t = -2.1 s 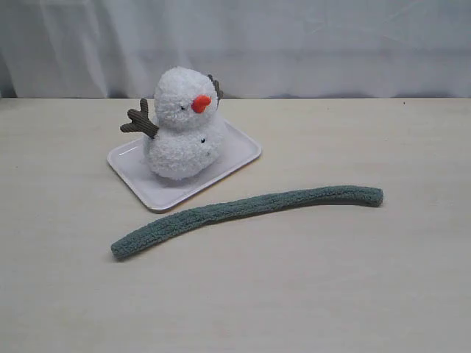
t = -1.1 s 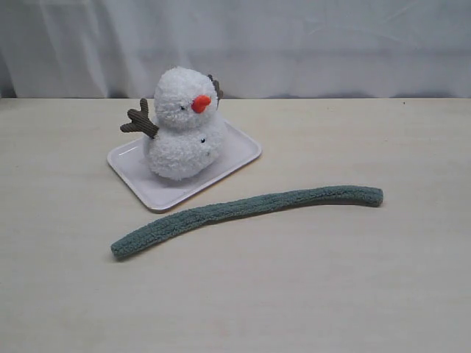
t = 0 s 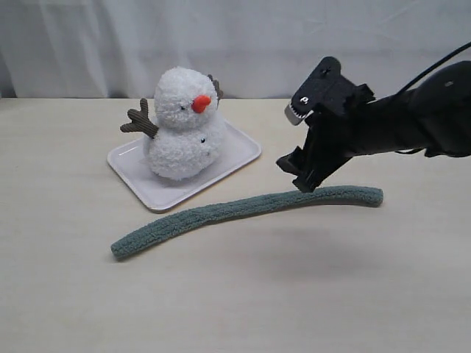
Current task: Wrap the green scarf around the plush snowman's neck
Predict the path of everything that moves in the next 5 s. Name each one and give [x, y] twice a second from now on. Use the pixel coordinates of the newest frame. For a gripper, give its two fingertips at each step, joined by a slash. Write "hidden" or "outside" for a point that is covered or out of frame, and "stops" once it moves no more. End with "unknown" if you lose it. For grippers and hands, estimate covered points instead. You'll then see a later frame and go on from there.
green scarf: [241, 209] [241, 209] [241, 209] [241, 209] [241, 209] [241, 209] [239, 205] [234, 200] [229, 194] [210, 175] [195, 124]
robot's right gripper: [281, 163]/[308, 126] [306, 106]/[344, 75] [368, 101]/[415, 78] [275, 150]/[290, 124] [264, 215]/[267, 182] [251, 214]/[249, 185] [262, 216]/[260, 189] [256, 207]/[255, 199] [245, 167]/[245, 165] [223, 108]/[222, 105] [206, 58]/[205, 54]

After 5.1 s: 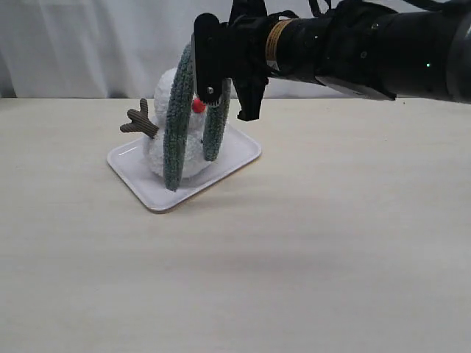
green scarf: [193, 112] [194, 99] [192, 105] [190, 111] [190, 114] [190, 117] stops
robot's right gripper: [206, 46]/[206, 43] [193, 29]/[193, 26] [174, 49]/[174, 46] [175, 46]/[175, 42] [177, 72]/[185, 34] [191, 93]/[211, 63] [186, 82]/[211, 67] [210, 108]/[244, 101] [176, 114]/[214, 92] [168, 112]/[205, 89] [173, 116]/[212, 87]

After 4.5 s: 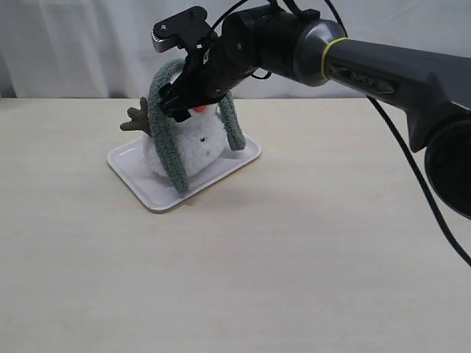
green scarf: [189, 119] [190, 120] [189, 120] [188, 119] [188, 119] [190, 124] [204, 127] [229, 129] [249, 140] [259, 148] [270, 155]
white plush snowman: [183, 126] [183, 127] [183, 128] [182, 127] [182, 128] [183, 133] [195, 136] [221, 139] [242, 150] [254, 157] [265, 163]
white rectangular tray: [184, 160] [184, 160] [184, 160] [184, 160] [184, 160] [184, 167] [194, 173] [222, 177] [241, 184] [249, 190] [258, 195]
robot's right gripper: [168, 112]/[205, 89] [173, 116]/[212, 87] [176, 117]/[220, 84] [162, 116]/[207, 86] [161, 118]/[207, 89] [176, 117]/[200, 102] [195, 123]/[222, 110] [207, 123]/[234, 113] [248, 137]/[278, 130] [258, 141]/[289, 133] [249, 145]/[300, 133]

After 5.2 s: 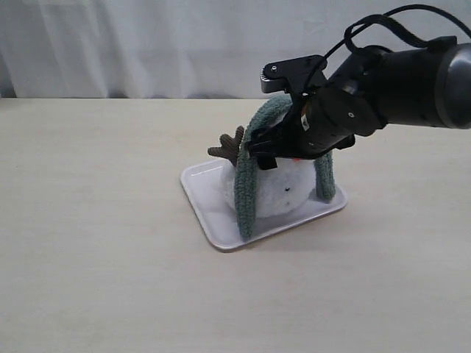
green scarf: [274, 158] [277, 155] [278, 155] [278, 155] [278, 155] [276, 154] [272, 159] [276, 162] [279, 165] [284, 167] [286, 167]
white plush snowman: [270, 165] [271, 162] [274, 162] [274, 162] [273, 161] [271, 161] [266, 163] [269, 163] [273, 163] [278, 164] [280, 164]
white rectangular tray: [261, 197] [266, 199] [266, 199] [266, 199] [266, 199] [266, 199] [266, 199] [266, 199] [266, 199] [266, 200] [270, 201]
robot's right gripper: [262, 158]/[316, 144] [261, 158]/[315, 140] [283, 162]/[333, 142] [317, 98]/[320, 97] [291, 93]/[294, 93] [278, 94]/[281, 94] [264, 113]/[266, 113] [264, 80]/[266, 79] [254, 110]/[257, 109] [247, 135]/[250, 134] [248, 148]/[250, 147]

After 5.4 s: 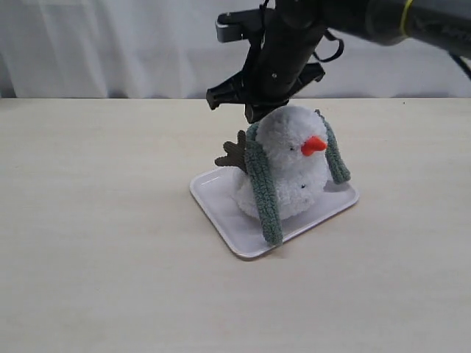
green scarf: [287, 167] [287, 167] [287, 167] [287, 167] [287, 167] [280, 167] [257, 167] [244, 166] stops
white plush snowman: [283, 163] [283, 163] [283, 163] [283, 163] [283, 163] [276, 163] [254, 162] [244, 162] stops
white rectangular tray: [273, 202] [273, 202] [273, 202] [273, 202] [273, 202] [267, 202] [249, 199] [240, 197] stops
robot's right gripper: [249, 120]/[252, 119] [306, 56]/[309, 56] [360, 125]/[363, 125] [381, 132]/[383, 132] [372, 175]/[375, 175] [353, 189]/[355, 189] [326, 225]/[328, 226] [333, 187]/[335, 187] [292, 174]/[317, 168] [294, 164]/[313, 154] [302, 182]/[312, 176]

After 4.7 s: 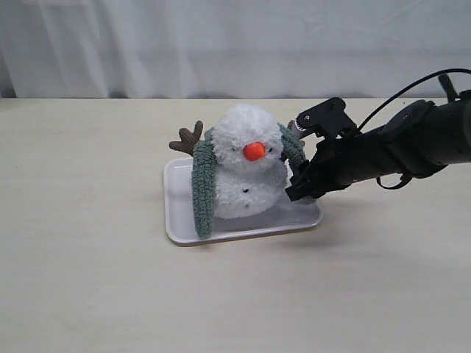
green scarf: [244, 166] [243, 167] [238, 172] [237, 177] [236, 178] [237, 177] stops
robot's right gripper: [292, 184]/[313, 171] [301, 179]/[304, 177] [271, 205]/[273, 205] [267, 223]/[269, 222] [264, 228]/[266, 228] [255, 232]/[278, 226] [220, 326]/[240, 312] [152, 285]/[188, 266] [160, 184]/[163, 180] [371, 49]/[375, 47] [187, 115]/[190, 114]

